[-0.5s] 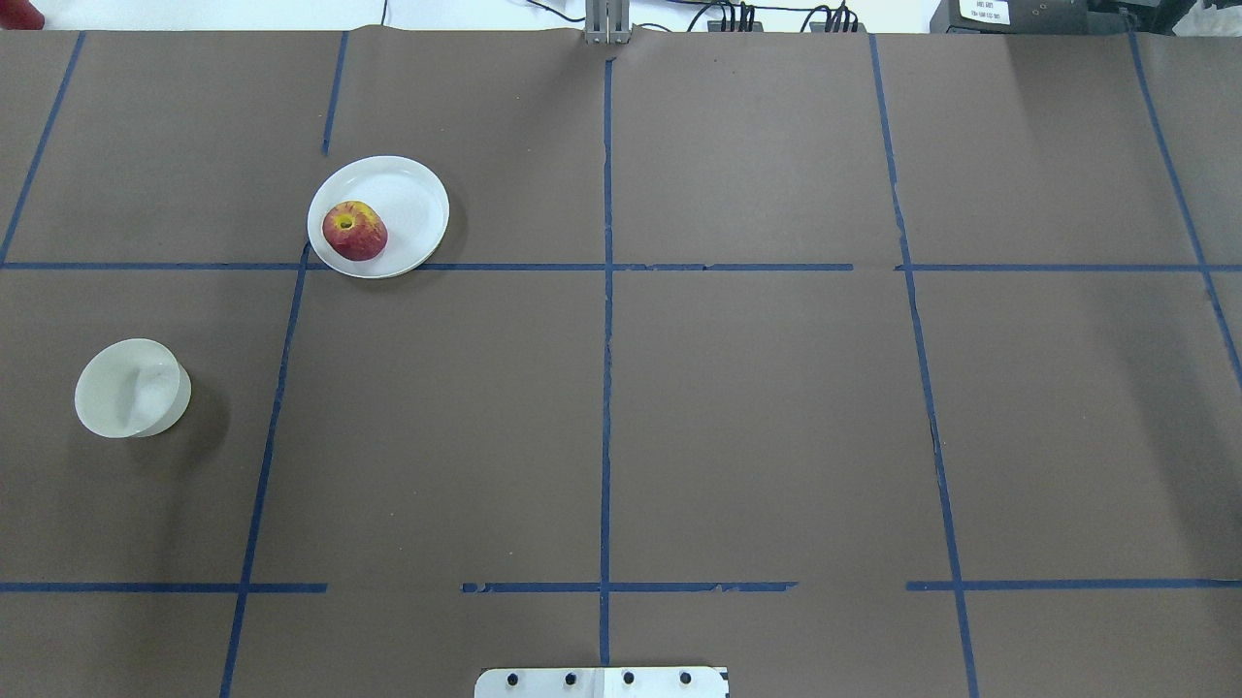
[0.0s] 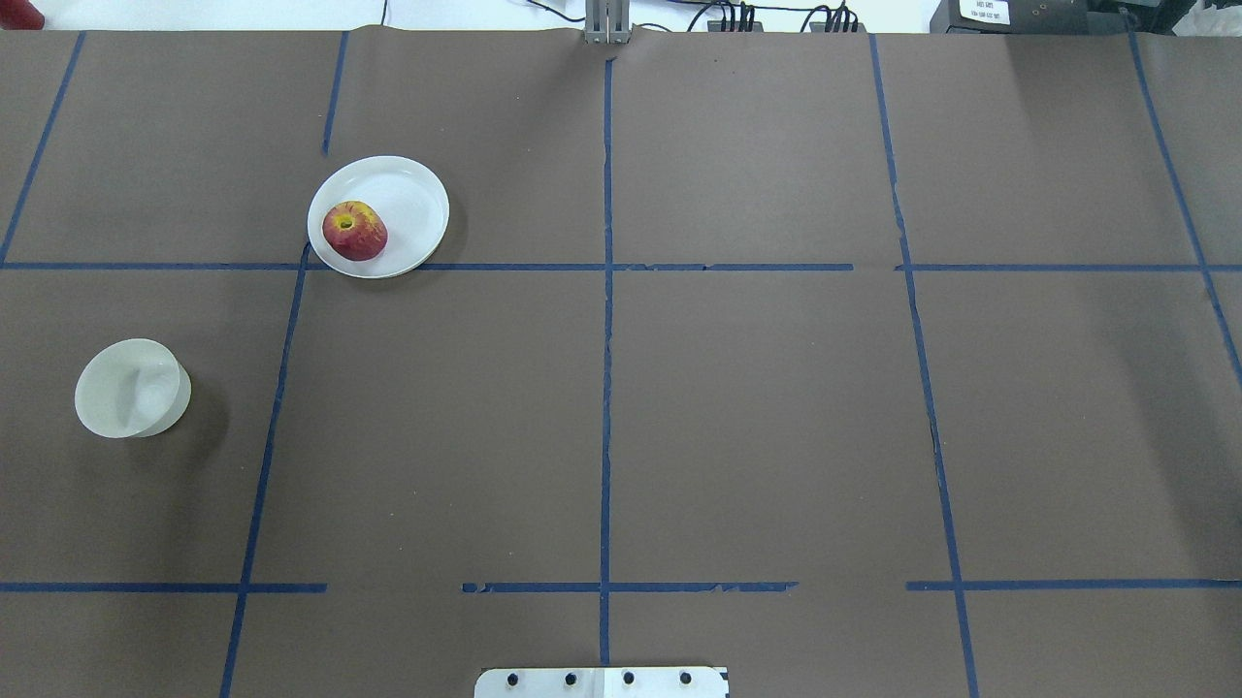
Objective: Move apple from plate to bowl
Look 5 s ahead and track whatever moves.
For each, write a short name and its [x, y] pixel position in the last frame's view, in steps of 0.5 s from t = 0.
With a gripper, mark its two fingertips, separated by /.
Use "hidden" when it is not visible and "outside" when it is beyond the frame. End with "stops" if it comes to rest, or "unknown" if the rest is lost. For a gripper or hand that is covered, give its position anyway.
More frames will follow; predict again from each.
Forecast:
red apple: [355, 231] [355, 231] [355, 231] [355, 231] [355, 231] [354, 230] [352, 229] [350, 227] [231, 193] [96, 284] [65, 348]
robot's left gripper: outside outside [74, 175]/[155, 184] [252, 180]/[327, 184] [299, 178]/[369, 179] [316, 211]/[383, 213] [325, 230]/[390, 233] [316, 221]/[367, 223] [197, 189]/[254, 198] [46, 286]/[111, 297] [48, 352]/[111, 358]

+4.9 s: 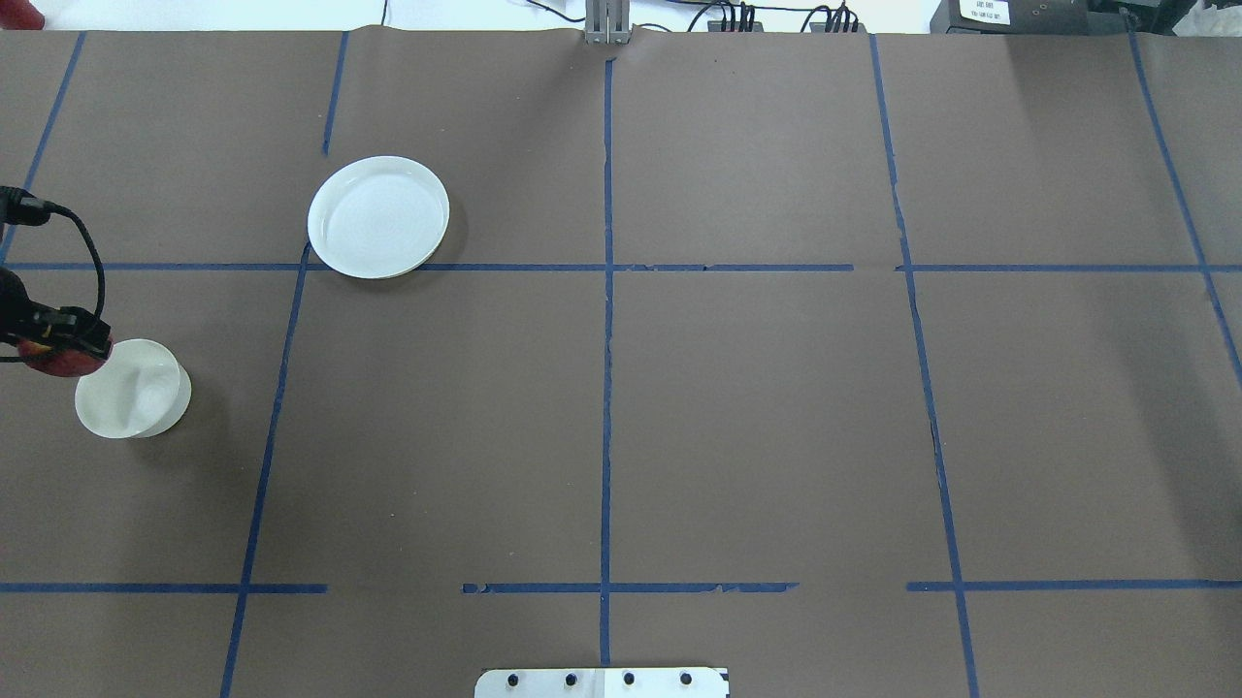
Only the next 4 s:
red apple: [62, 345] [79, 362] [96, 379] [113, 396] stops
robot's left gripper: [37, 340]/[101, 348] [84, 383]/[143, 389] [82, 384]/[156, 392] [83, 368]/[161, 377] outside/[56, 292] outside outside outside outside

